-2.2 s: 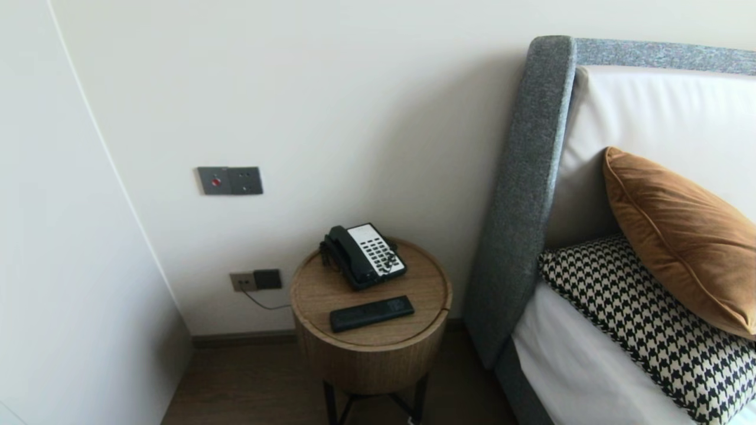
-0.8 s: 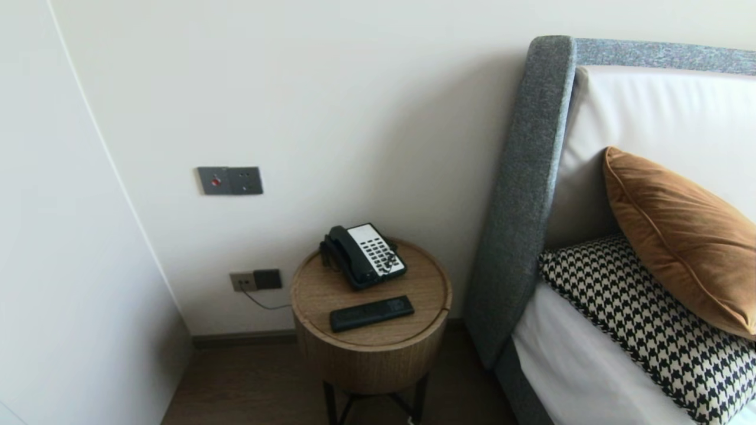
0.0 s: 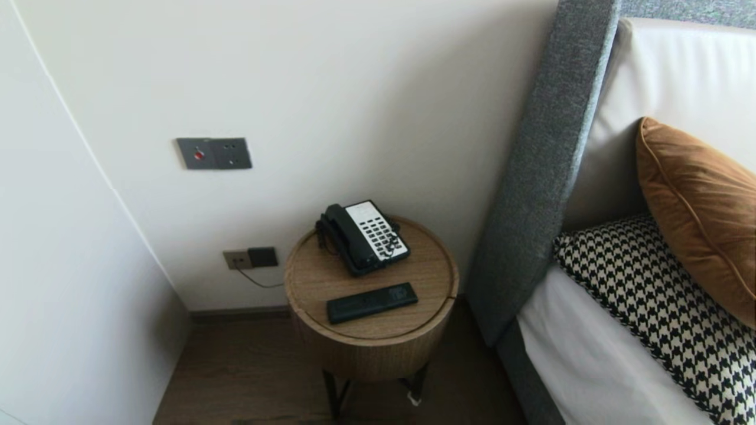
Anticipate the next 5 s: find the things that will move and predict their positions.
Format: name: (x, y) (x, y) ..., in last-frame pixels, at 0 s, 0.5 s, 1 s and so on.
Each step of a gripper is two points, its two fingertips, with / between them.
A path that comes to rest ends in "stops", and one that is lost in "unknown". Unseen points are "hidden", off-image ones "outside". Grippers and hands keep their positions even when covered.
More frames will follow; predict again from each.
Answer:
black remote control: (372, 303) (372, 296) (372, 290) (373, 287) (373, 286) (373, 286) (373, 286) (373, 286) (373, 286) (378, 285) (386, 284)
wooden drawer with curved front: (374, 349) (374, 344) (375, 338) (376, 332) (378, 327) (379, 325) (379, 325) (379, 325) (379, 325) (383, 323) (391, 321)
round wooden nightstand: (372, 303) (372, 289) (372, 274) (372, 258) (372, 245) (372, 241) (372, 241) (372, 241) (372, 241) (375, 240) (380, 238)
robot's left gripper: outside outside outside outside outside outside outside (30, 420)/(32, 421) (190, 323)/(191, 323) (297, 319)/(298, 319) (293, 318)/(294, 319)

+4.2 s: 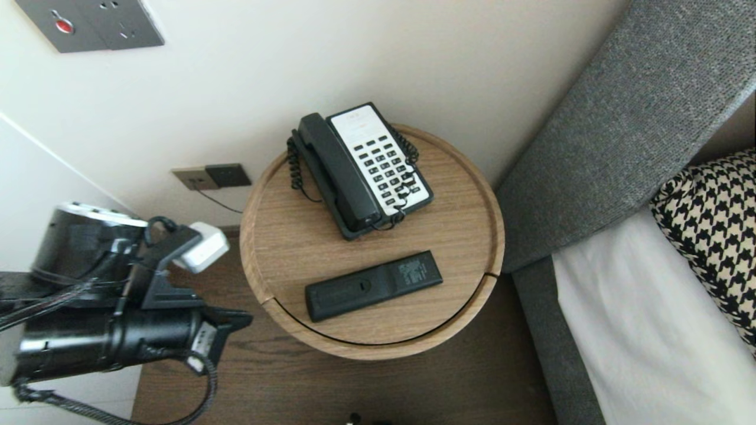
black remote control: (373, 286) (381, 285) (389, 284) stops
wooden drawer with curved front: (379, 325) (386, 322) (393, 320) stops
robot's left gripper: (252, 321)/(252, 321) (303, 316)/(304, 317) (283, 333)/(284, 333) (286, 319)/(287, 320) (339, 313)/(340, 314) (376, 331)/(377, 332) (389, 337)/(390, 338) (389, 344)/(390, 345) (388, 364)/(389, 365) (403, 341)/(404, 342) (404, 349)/(405, 350)

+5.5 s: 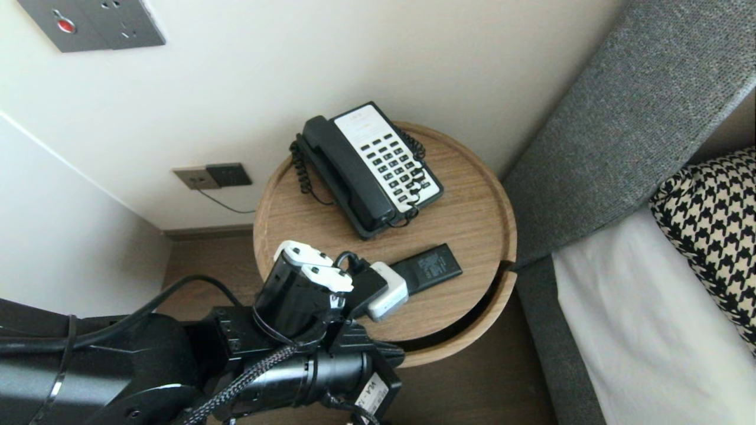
wooden drawer with curved front: (400, 327) (407, 345) (413, 360) (418, 371) (421, 377) stops
robot's left gripper: (401, 359)/(402, 360) (400, 389)/(401, 391) (398, 423)/(399, 424) outside outside outside outside outside outside outside outside

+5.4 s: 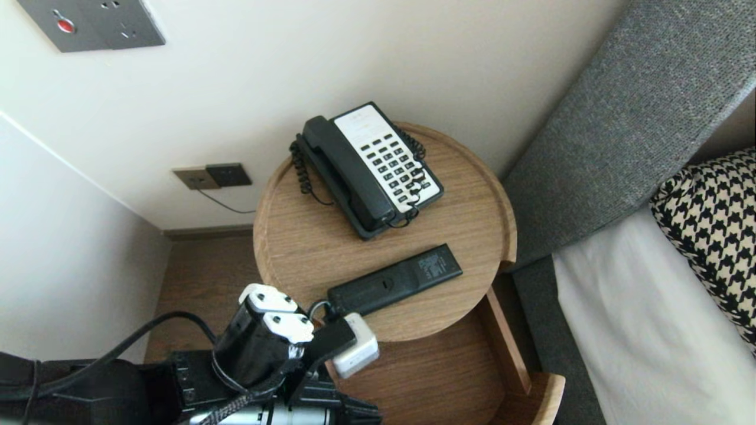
robot's left gripper: outside outside outside outside outside (377, 403)/(378, 405) (364, 308)/(364, 309) (379, 282)/(379, 284) (389, 272)/(403, 315) (394, 269)/(414, 330) (394, 265)/(415, 327)

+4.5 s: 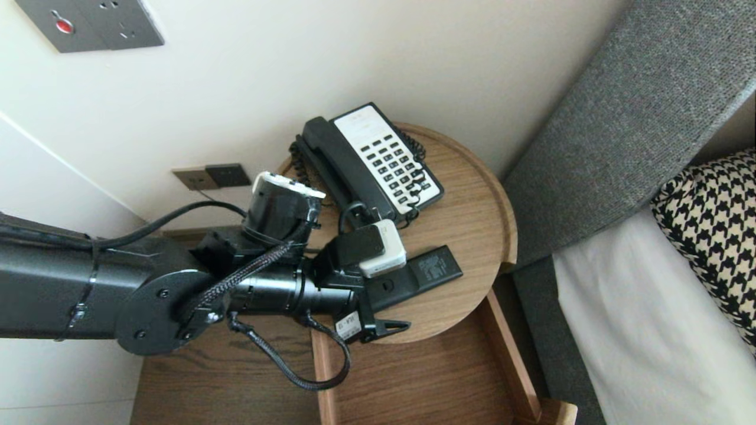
black remote control: (395, 283) (395, 283) (395, 283) (395, 283) (395, 283) (397, 289) (407, 300) (416, 343) (421, 397) (414, 408) (408, 396)
robot's left gripper: (394, 269)/(414, 331) (394, 264)/(415, 326) (395, 263)/(416, 328) (395, 257)/(418, 325) (397, 258)/(417, 319) (403, 276)/(414, 310) (413, 274)/(425, 310) (423, 322)/(433, 366) (428, 392)/outside (419, 397)/outside (405, 375)/(415, 416)

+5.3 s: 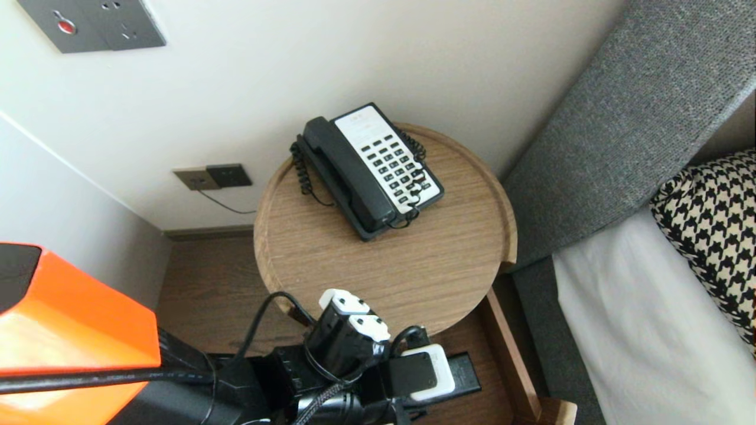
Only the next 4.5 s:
robot's left gripper: (415, 366)/(426, 406) (425, 361)/(436, 400) (415, 375)/(425, 415) (410, 378)/(419, 417) (410, 377)/(420, 414) (410, 380)/(419, 418) (410, 365)/outside (405, 353)/outside (363, 317)/(395, 407) (277, 290)/(302, 328)

